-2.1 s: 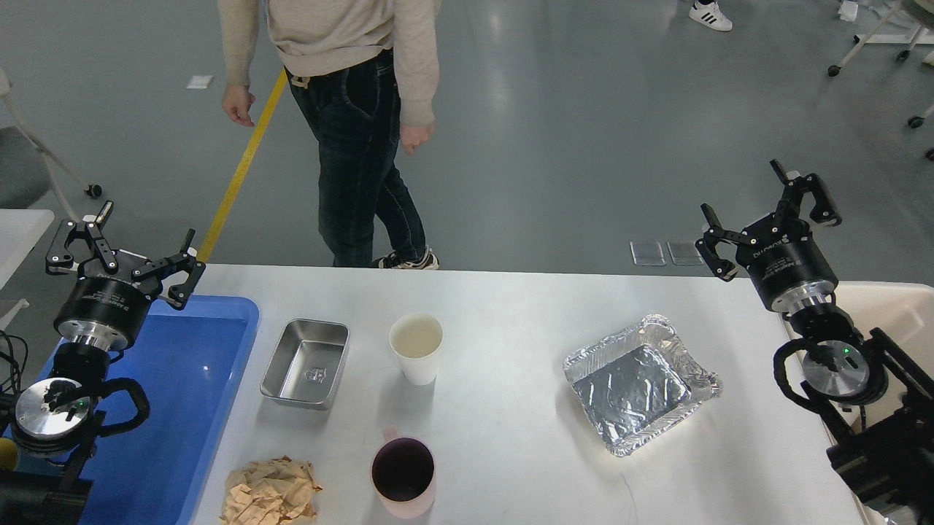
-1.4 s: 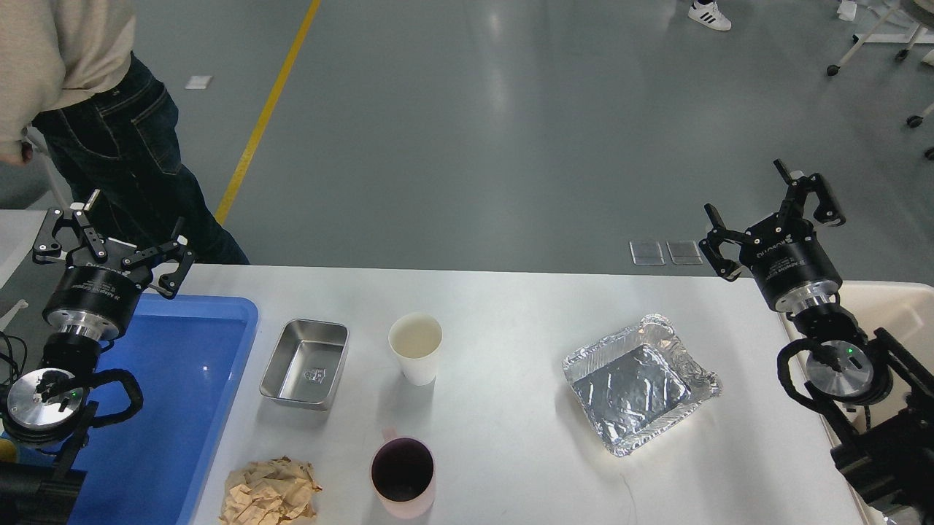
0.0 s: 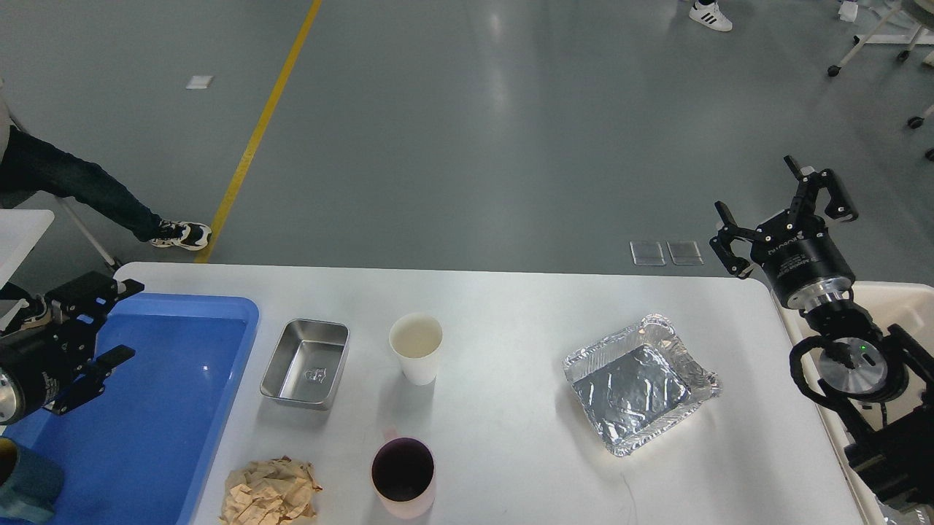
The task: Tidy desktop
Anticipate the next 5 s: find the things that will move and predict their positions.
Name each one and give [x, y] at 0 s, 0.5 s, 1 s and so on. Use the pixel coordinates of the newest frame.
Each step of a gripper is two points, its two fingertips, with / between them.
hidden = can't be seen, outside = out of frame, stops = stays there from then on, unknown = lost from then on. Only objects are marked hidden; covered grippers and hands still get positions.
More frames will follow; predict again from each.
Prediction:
pink mug: [403, 477] [403, 477] [403, 477] [403, 477] [403, 477] [403, 477] [404, 477] [406, 478] [406, 468] [358, 395] [248, 326]
robot's left gripper: [144, 279]/[138, 338] [130, 306]/[102, 359] [166, 370]/[123, 410] [227, 355]/[184, 383] [326, 395]/[280, 411] [366, 434]/[320, 438] [384, 456]/[345, 454] [386, 459]/[378, 458] [384, 459]/[384, 459] [350, 368]/[350, 368] [223, 291]/[222, 291]

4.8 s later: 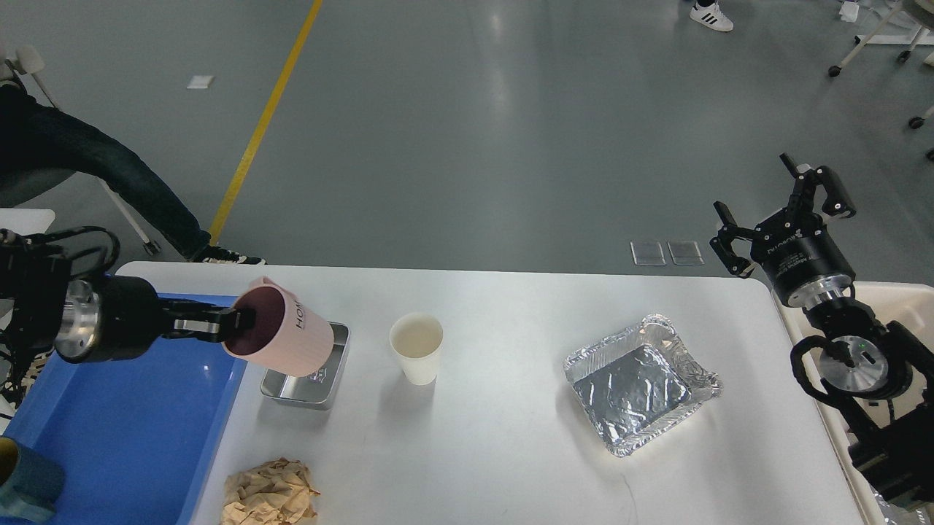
pink mug: [279, 330] [185, 318] [102, 393] [108, 441] [129, 459] stops
robot's left gripper: [256, 315]/[255, 315] [149, 303]/[147, 303] [55, 386]/[50, 386] [74, 437]/[66, 439] [120, 438]/[55, 451] [183, 332]/[129, 341] [182, 272]/[129, 277] [252, 299]/[202, 311] [271, 333]/[222, 344] [297, 359]/[259, 362] [285, 365]/[275, 365]
robot's right gripper: [780, 150]/[719, 194] [780, 150]/[720, 194] [782, 150]/[722, 195] [778, 153]/[719, 198] [778, 155]/[720, 200] [779, 153]/[721, 197] [785, 155]/[727, 200] [787, 157]/[730, 203] [794, 162]/[737, 207] [804, 162]/[745, 207] [808, 161]/[749, 206]

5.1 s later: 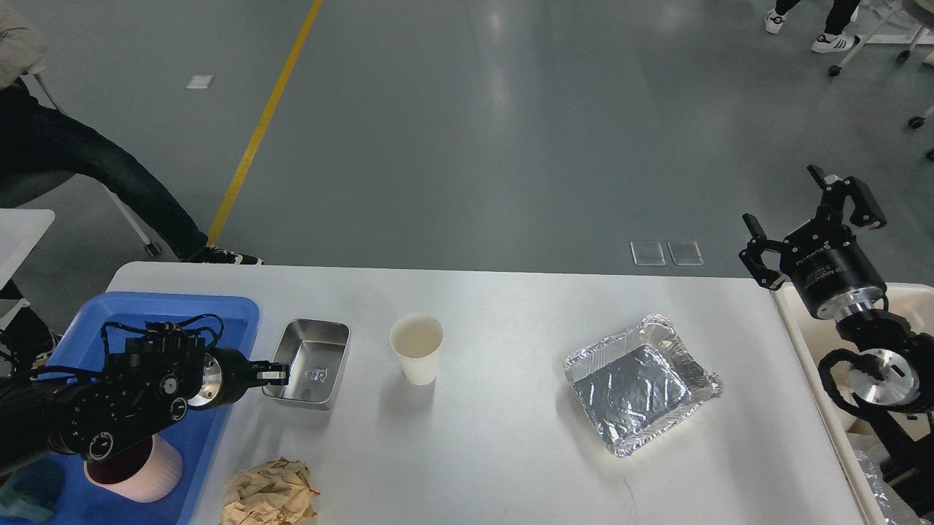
small steel tray: [308, 363] [306, 333] [264, 271] [194, 262] [136, 323] [155, 352] [162, 362] stops
robot's left gripper: [282, 366]/[279, 366] [296, 349]/[296, 349] [222, 261]/[222, 261] [137, 262]/[137, 262] [93, 334]/[92, 334] [136, 360]/[99, 367] [152, 281]/[98, 304] [184, 100]/[182, 156] [229, 135]/[278, 182] [202, 169]/[259, 207] [211, 191]/[267, 227]
robot's right gripper: [808, 161]/[749, 206] [809, 162]/[750, 207] [804, 162]/[745, 207] [804, 161]/[745, 206] [805, 161]/[746, 206] [806, 163]/[747, 208] [806, 164]/[748, 209] [809, 162]/[750, 208] [811, 163]/[754, 210] [752, 172]/[737, 223] [789, 289]/[837, 290]

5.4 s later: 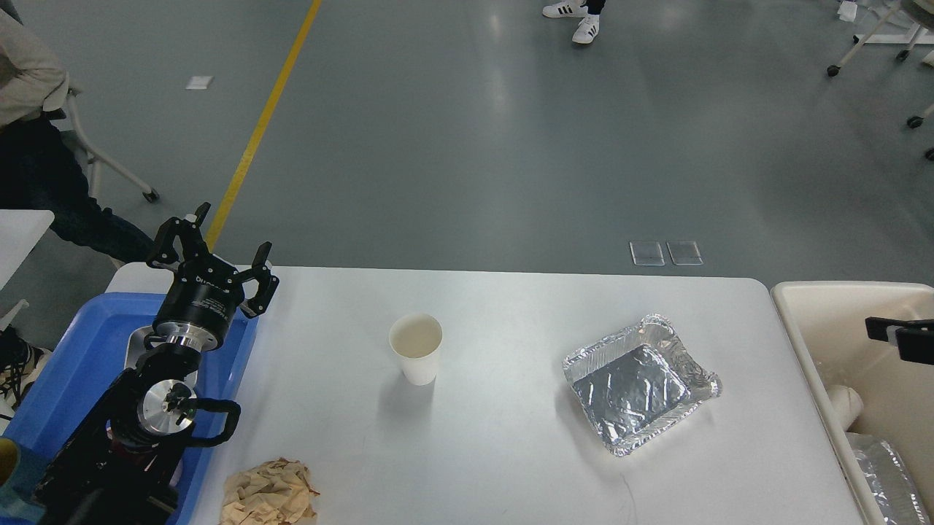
aluminium foil tray: [639, 385] [639, 385] [639, 385] [639, 385] [639, 385] [638, 385] [625, 356] [679, 303] [694, 262] [655, 268] [620, 282]
robot's left gripper: [212, 205]/[266, 241] [225, 215]/[277, 251] [228, 221]/[280, 257] [227, 225]/[279, 261] [225, 231]/[277, 267] [223, 238]/[275, 273] [218, 238]/[269, 273] [220, 236]/[271, 272] [221, 239]/[272, 275] [221, 240]/[271, 276] [228, 246]/[274, 284]
robot's right gripper: [856, 322]/[919, 297] [814, 337]/[869, 319] [724, 339]/[770, 314] [692, 357]/[736, 333] [672, 374]/[712, 349] [691, 374]/[698, 369] [676, 374]/[676, 374] [721, 326]/[721, 326] [756, 286]/[756, 286] [702, 299]/[702, 299] [681, 307]/[681, 307]

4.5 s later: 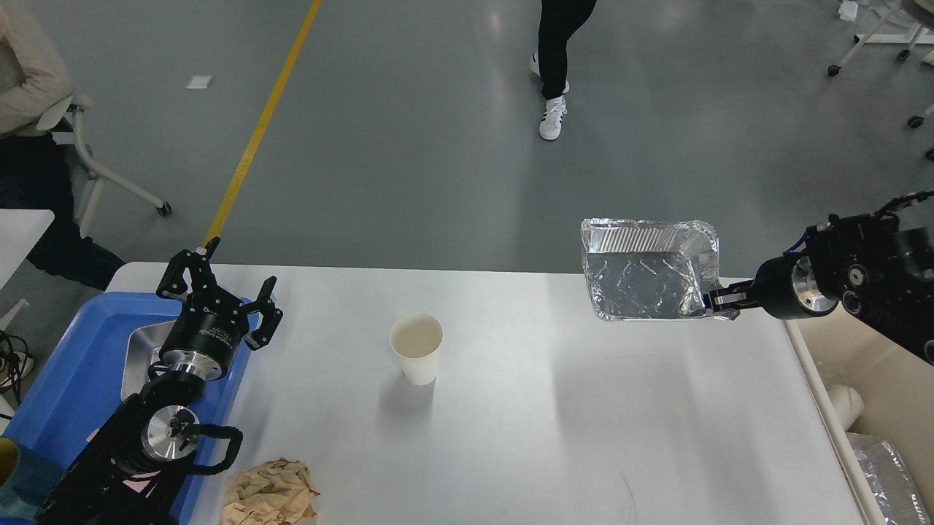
aluminium foil tray: [652, 270] [618, 283] [579, 290] [587, 282] [591, 282] [591, 283] [594, 283] [598, 281] stops
robot's left gripper: [221, 240]/[271, 276] [229, 246]/[275, 284] [230, 251]/[275, 290] [268, 253]/[306, 295] [229, 248]/[241, 300] [125, 241]/[96, 279] [134, 329]/[85, 356] [208, 293]/[161, 317] [367, 310]/[321, 318] [426, 340]/[397, 342] [405, 350]/[405, 350]
robot's right gripper: [701, 300]/[701, 300] [678, 307]/[678, 307] [636, 312]/[636, 312] [653, 299]/[653, 299] [653, 301]/[653, 301] [653, 302]/[653, 302] [654, 303]/[654, 303] [659, 301]/[659, 301] stops

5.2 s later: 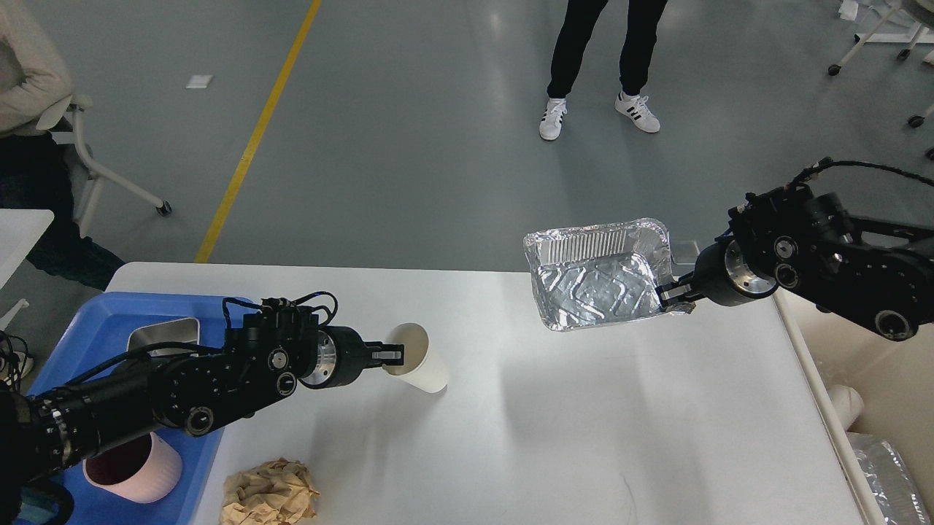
white paper cup: [416, 357] [388, 256] [430, 196] [551, 205] [583, 249] [596, 250] [609, 252] [618, 251] [620, 255] stops
robot's left gripper: [399, 350]/[399, 350] [370, 244]/[370, 244] [398, 137]/[398, 137] [545, 199]/[545, 199] [571, 233]/[564, 231] [601, 216]/[547, 205] [587, 194]/[530, 193] [425, 173]/[371, 170] [211, 258]/[152, 268] [234, 349]/[179, 359] [291, 456]/[240, 450]

